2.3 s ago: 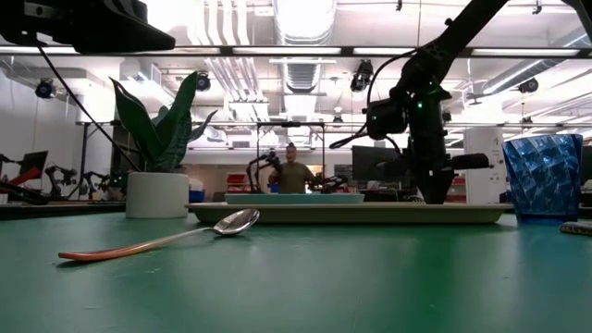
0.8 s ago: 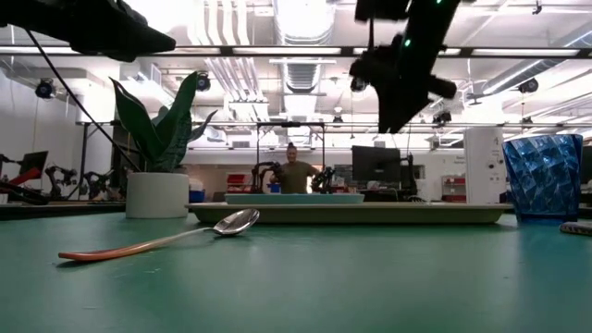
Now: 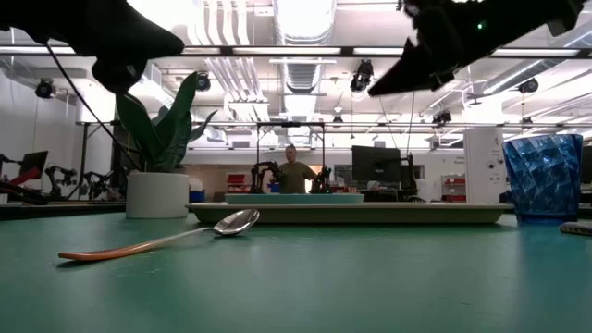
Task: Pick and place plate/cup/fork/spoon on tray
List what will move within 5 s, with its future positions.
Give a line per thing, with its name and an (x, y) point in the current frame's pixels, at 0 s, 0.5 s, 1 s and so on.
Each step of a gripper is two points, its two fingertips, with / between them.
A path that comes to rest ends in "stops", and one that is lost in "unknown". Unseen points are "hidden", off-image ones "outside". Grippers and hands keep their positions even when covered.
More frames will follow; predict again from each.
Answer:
robot's left gripper: (181, 49)/(181, 48) (198, 75)/(198, 75) (213, 86)/(213, 85) (224, 108)/(224, 108) (222, 102)/(222, 102) (233, 108)/(233, 108) (215, 156)/(215, 156) (193, 187)/(193, 187) (193, 200)/(196, 200) (209, 219)/(219, 224) (211, 233)/(223, 241)
robot's right gripper: (369, 83)/(370, 83) (389, 18)/(388, 20) (404, 4)/(403, 6) outside outside outside outside outside outside outside outside

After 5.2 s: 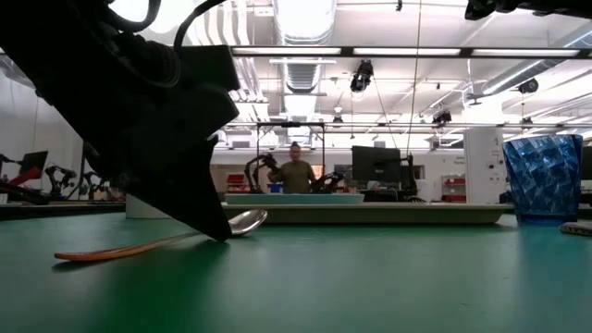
metal spoon with orange handle: (166, 239) (205, 169) (245, 100) (256, 50) (263, 24) (266, 35) (271, 43) (277, 47) (279, 50) (284, 53) (294, 51)
robot's left gripper: (216, 237)/(223, 241) (223, 229)/(224, 229) (285, 91)/(285, 91) outside (297, 5)/(298, 5) (292, 24)/(292, 24) (294, 30)/(294, 30) (301, 29)/(301, 29) (300, 31)/(301, 31) (300, 37)/(300, 37) (306, 37)/(306, 37)

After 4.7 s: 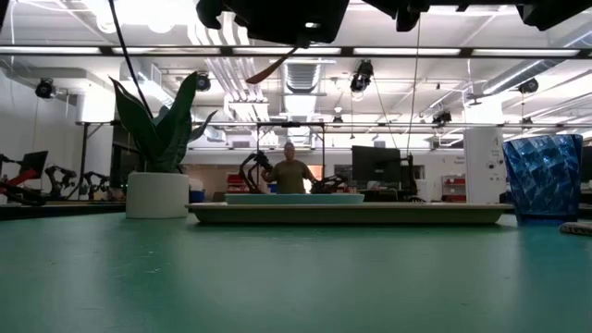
metal spoon with orange handle: (287, 56) (299, 47) (311, 39) (315, 41) (333, 57) (383, 81) (404, 89) (395, 95) (393, 90) (397, 77) (394, 63)
robot's left gripper: (302, 39)/(303, 39) (313, 31)/(313, 31) (328, 20)/(328, 20) (329, 21)/(329, 21) (328, 20)/(333, 19) outside (392, 12)/(395, 6) (384, 48)/(387, 43) (378, 58)/(390, 41) (366, 76)/(379, 63) (363, 79)/(377, 68)
robot's right gripper: outside outside outside/(337, 3) (327, 8)/(328, 9) (333, 14)/(333, 15) (380, 40)/(380, 41) (384, 47)/(384, 47) (370, 51)/(370, 51) (371, 45)/(371, 45) (369, 36)/(368, 36) (370, 1)/(370, 2)

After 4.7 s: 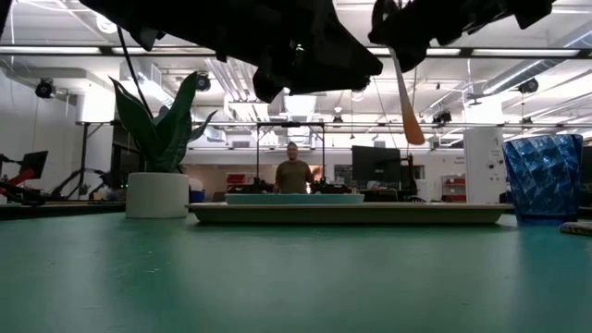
metal spoon with orange handle: (399, 71) (391, 57) (383, 43) (375, 37) (370, 42) (358, 42) (347, 42) (338, 39) (330, 32) (322, 26) (326, 27)
robot's left gripper: (363, 79)/(377, 68) (363, 79)/(377, 68) (374, 71)/(387, 59) (375, 74)/(384, 66) (373, 83)/(373, 83) (362, 84)/(362, 84) (353, 91)/(353, 91) (312, 70)/(312, 70) (317, 65)/(317, 65) (327, 61)/(327, 61) (330, 64)/(330, 64)
robot's right gripper: (373, 21)/(373, 22) outside outside outside outside outside outside (345, 2)/(347, 14) (313, 5)/(317, 15) (313, 16)/(316, 20) (313, 18)/(313, 19)

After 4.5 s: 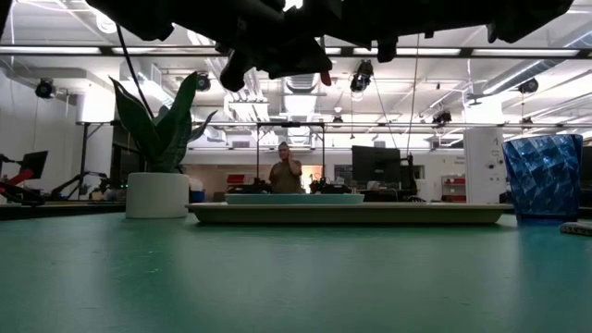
metal spoon with orange handle: (322, 26) (326, 27) (330, 29) (339, 37) (360, 73) (370, 111) (378, 139) (381, 161) (384, 182) (387, 199) hidden
robot's left gripper: (327, 61)/(327, 61) (330, 64)/(330, 64) (332, 63)/(333, 63) (329, 67)/(331, 67) (302, 45)/(303, 44) outside outside outside stops
robot's right gripper: (313, 16)/(316, 20) (313, 18)/(313, 19) (322, 14)/(322, 14) (324, 17)/(324, 18) (354, 73)/(354, 74) (351, 87)/(351, 87) (378, 151)/(378, 151) (391, 192)/(392, 192) (387, 201)/(387, 202) (384, 206)/(384, 206) (380, 203)/(388, 206)

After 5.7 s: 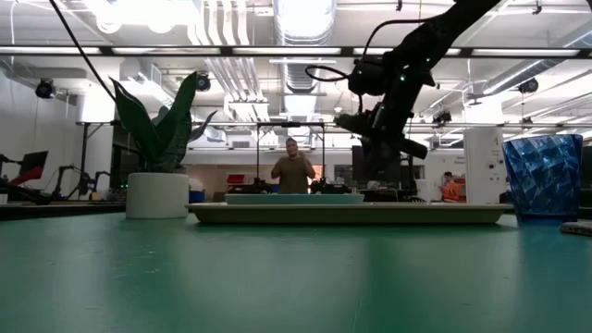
robot's right gripper: (364, 174)/(366, 175) (374, 194)/(374, 194) (371, 200)/(371, 200) (375, 208)/(375, 208) (374, 204)/(374, 204) (374, 210)/(374, 210) (379, 207)/(379, 207) (379, 168)/(379, 168) (417, 191)/(417, 190) (426, 208)/(426, 208) (410, 199)/(410, 199)

